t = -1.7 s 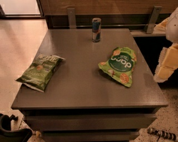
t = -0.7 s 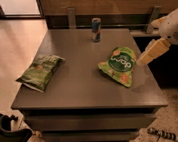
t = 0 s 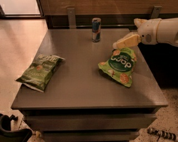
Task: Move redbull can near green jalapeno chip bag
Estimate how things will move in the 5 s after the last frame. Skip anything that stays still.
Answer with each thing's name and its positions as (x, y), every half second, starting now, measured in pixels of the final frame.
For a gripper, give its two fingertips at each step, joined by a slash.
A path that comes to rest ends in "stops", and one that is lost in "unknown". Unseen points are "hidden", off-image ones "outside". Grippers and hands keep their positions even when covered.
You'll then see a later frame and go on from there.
blue and silver Red Bull can: (96, 30) (96, 30) (96, 30) (96, 30) (96, 30) (96, 30) (95, 30) (94, 30) (94, 30) stops
robot gripper with yellow fingers: (115, 46)/(135, 21) (108, 41)/(130, 19) (102, 37)/(124, 17) (95, 36)/(116, 18) (92, 35)/(111, 19) (90, 33)/(103, 22) (90, 30)/(98, 23) (91, 29)/(96, 24) (90, 29)/(96, 24) stops

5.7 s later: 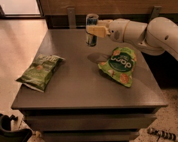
blue and silver Red Bull can: (92, 30) (82, 43) (74, 53) (66, 61) (64, 67) (64, 69) (64, 69) (64, 67) stops
robot gripper with yellow fingers: (88, 29)/(94, 22) (77, 43)/(84, 34) (68, 54)/(76, 44) (61, 63)/(69, 52) (58, 69)/(66, 57) (59, 71)/(66, 59) (58, 71)/(66, 59) (58, 74)/(68, 57) (57, 85)/(74, 52) (62, 81)/(81, 50) (77, 72)/(99, 44)

